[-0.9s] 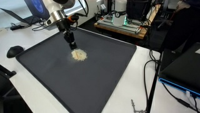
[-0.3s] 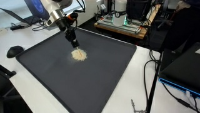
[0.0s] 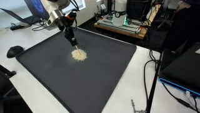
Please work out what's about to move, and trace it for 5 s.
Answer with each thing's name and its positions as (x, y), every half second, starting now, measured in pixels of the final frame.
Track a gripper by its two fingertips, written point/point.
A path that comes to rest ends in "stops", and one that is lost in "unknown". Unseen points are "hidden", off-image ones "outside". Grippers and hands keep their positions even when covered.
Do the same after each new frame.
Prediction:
thin wooden stick: (78, 50) (75, 49) (74, 50) (75, 50) (75, 50) (75, 50) (75, 50) (75, 49) (75, 48) (74, 44) (73, 40)
gripper: (75, 45)/(76, 44) (74, 44)/(74, 43) (73, 45)/(73, 44) (75, 45)/(75, 45) (76, 45)/(75, 45) (77, 46)/(76, 45) (77, 46)/(76, 45) (77, 45)/(77, 44) (78, 44)/(77, 43) (78, 40)/(77, 40) (76, 35)/(75, 34)

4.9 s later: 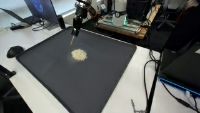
thin wooden stick: (72, 40) (76, 40) (78, 41) (80, 43) (77, 42) (76, 42) (74, 40) (73, 36) (75, 29) (80, 30) (79, 30)
gripper: (75, 35)/(75, 35) (78, 34)/(78, 34) (80, 35)/(80, 35) (81, 37)/(82, 37) (78, 36)/(79, 37) (77, 37)/(78, 37) (75, 36)/(76, 36) (71, 31)/(72, 31) (73, 21)/(75, 21) (79, 22)/(81, 22) (77, 23)/(79, 23)

